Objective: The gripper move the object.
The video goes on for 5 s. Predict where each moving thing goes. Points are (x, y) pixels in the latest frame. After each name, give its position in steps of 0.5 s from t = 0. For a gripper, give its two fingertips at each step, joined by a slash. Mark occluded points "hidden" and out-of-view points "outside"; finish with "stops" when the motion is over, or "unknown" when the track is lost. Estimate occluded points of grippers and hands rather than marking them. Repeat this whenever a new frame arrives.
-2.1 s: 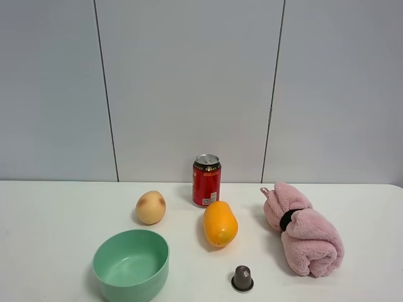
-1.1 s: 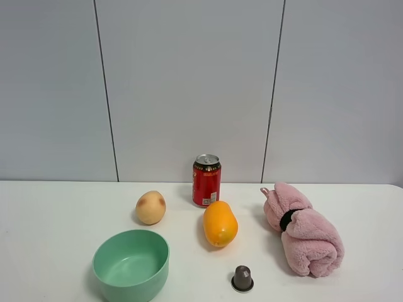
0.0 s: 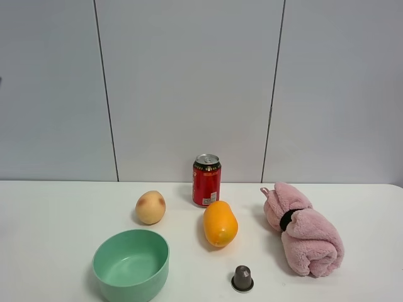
tan potato with brown spots: (150, 208) (150, 208) (150, 208) (150, 208) (150, 208) (150, 208) (150, 208) (150, 208) (150, 208) (146, 201) (136, 184)
black two-finger gripper: outside (59, 120)/(118, 106) (93, 128)/(146, 121) (118, 166)/(166, 163) (131, 191)/(178, 189) (131, 199)/(178, 198) (127, 200)/(173, 203) (125, 209)/(169, 212) (124, 214)/(168, 218) (125, 207)/(160, 211) (127, 186)/(143, 194)

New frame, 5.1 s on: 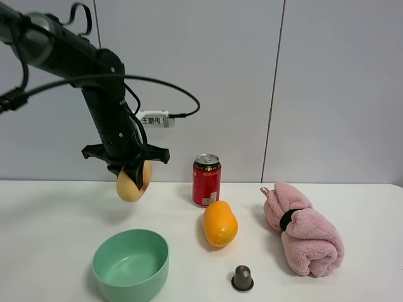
tan potato with brown spots: (134, 179) (106, 139) (121, 166) (121, 195) (120, 223) (124, 231) (126, 238) (126, 241) (127, 244) (137, 260) (139, 259)
black two-finger gripper: (127, 181)/(139, 189) (101, 144)/(113, 154) (115, 170)/(127, 183) (115, 196)/(127, 209) (115, 222)/(127, 235) (118, 230)/(130, 242) (120, 236)/(132, 248) (117, 240)/(138, 252) (111, 241)/(147, 253) (110, 233)/(154, 243) (106, 218)/(150, 227)

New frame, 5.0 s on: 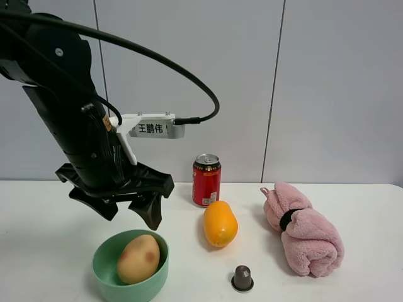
black two-finger gripper: (110, 220)/(154, 230) (64, 190)/(106, 199) (24, 170)/(58, 178) (9, 165)/(27, 173) (0, 162)/(9, 170) outside outside outside outside outside outside

